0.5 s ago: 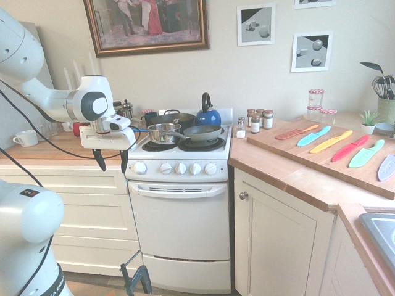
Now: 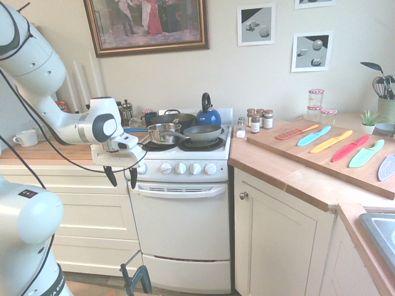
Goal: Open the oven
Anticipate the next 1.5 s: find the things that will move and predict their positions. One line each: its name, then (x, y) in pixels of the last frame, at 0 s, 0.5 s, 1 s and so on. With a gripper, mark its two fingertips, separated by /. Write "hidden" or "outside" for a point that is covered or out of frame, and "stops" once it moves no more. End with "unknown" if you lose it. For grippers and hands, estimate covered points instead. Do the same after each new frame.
robot gripper: (115, 187)/(133, 189) (138, 196)/(154, 199) (147, 191)/(162, 192) (150, 211)/(167, 212)

